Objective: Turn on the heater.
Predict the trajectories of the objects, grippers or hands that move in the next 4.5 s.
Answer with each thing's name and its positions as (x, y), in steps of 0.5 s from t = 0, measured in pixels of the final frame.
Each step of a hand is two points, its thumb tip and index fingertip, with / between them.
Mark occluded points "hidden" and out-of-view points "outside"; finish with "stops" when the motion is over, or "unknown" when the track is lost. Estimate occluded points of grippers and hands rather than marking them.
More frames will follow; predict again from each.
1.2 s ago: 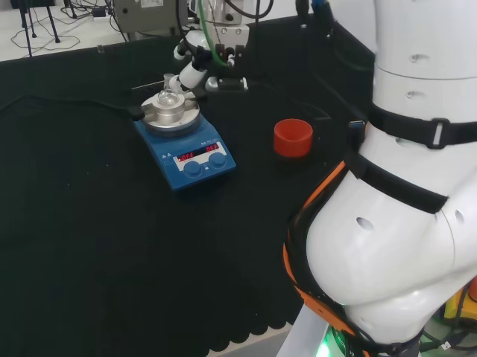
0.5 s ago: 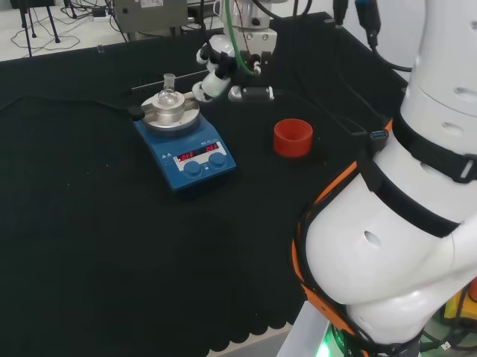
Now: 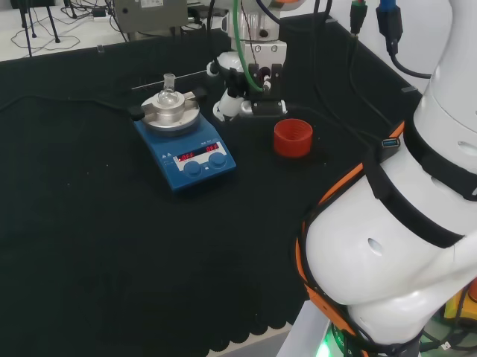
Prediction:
five-fingered robot hand: (220, 113)/(212, 71) (223, 125)/(209, 87) (226, 138)/(207, 103) (226, 152)/(203, 123) (223, 168)/(198, 147) (221, 171)/(196, 152) (219, 174)/(194, 158) (217, 177)/(192, 164) stops

